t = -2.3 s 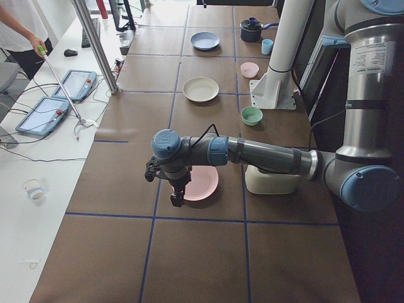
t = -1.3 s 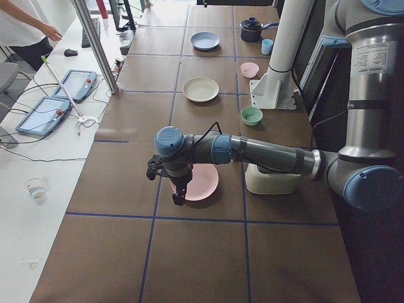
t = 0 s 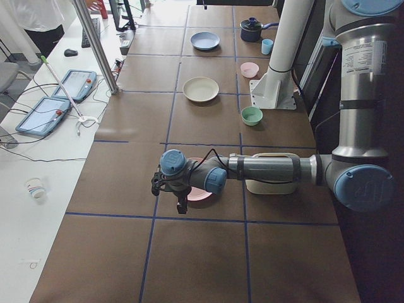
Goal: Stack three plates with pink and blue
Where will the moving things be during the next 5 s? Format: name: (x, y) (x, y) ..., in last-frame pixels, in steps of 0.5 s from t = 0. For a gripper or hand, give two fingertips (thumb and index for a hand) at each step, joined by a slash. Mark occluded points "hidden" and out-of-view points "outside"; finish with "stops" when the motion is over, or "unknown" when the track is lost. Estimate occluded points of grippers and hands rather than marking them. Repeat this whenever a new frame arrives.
pink plate: (195, 179) (195, 179) (195, 172) (193, 149) (192, 126) (198, 108) (203, 90) (202, 88) stops
left gripper: (181, 213)/(184, 211) (187, 213)/(190, 211) (188, 202)/(190, 199) (183, 171)/(185, 168) (179, 140)/(180, 137) (188, 121)/(189, 118) (196, 103)/(197, 99) (197, 99)/(198, 96) stops
right gripper: (205, 9)/(206, 9) (205, 9)/(206, 9) (204, 9)/(206, 9) (204, 9)/(205, 9) (204, 9)/(205, 9) (203, 10)/(205, 10) (203, 11)/(205, 11) (203, 12)/(205, 12) (204, 18)/(206, 18) (204, 27)/(205, 26) (203, 34)/(204, 34)

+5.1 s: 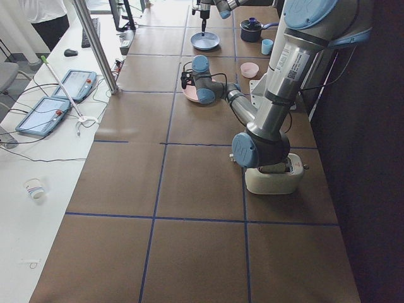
blue plate: (205, 41) (202, 46) (198, 51) (200, 64) (202, 79) (204, 87) stops
left gripper: (197, 97)/(198, 93) (198, 98)/(200, 95) (200, 99)/(201, 96) (200, 100)/(201, 96) (200, 100)/(201, 97) (196, 108)/(198, 105) (188, 124)/(190, 122) (180, 140)/(183, 139) (173, 164)/(175, 162) (168, 185)/(171, 183) (175, 193)/(178, 191)
right gripper: (203, 35)/(204, 35) (200, 40)/(202, 39) (198, 45)/(199, 44) (201, 56)/(202, 54) (205, 69)/(207, 67) (205, 66)/(207, 65) (200, 47)/(202, 46) (195, 27)/(197, 26) outside outside outside
hand on the left: outside outside outside outside outside outside outside outside outside (35, 39)/(31, 45) (42, 50)/(38, 59)
hand on the right: outside outside outside outside outside outside outside (99, 4)/(101, 9) (85, 10)/(87, 14) (70, 16)/(73, 19) (57, 22)/(60, 26)

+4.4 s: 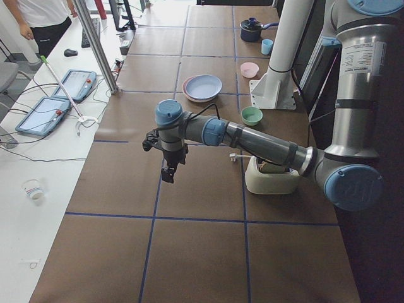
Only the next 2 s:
reacher stick with green handle: (68, 96) (68, 96) (68, 96) (66, 92) (63, 88)
left gripper: (167, 182)/(170, 181) (173, 191)/(176, 189) (178, 201)/(181, 199) (179, 208)/(182, 206) (181, 214)/(183, 212)
hand on the left: (33, 37)/(30, 41) (40, 47)/(36, 55) (47, 55)/(44, 66) (43, 49)/(43, 60) (37, 40)/(38, 51)
hand on the right: (73, 15)/(76, 17) (61, 20)/(63, 24) (51, 25)/(54, 29) (49, 25)/(52, 28) (47, 25)/(50, 28)

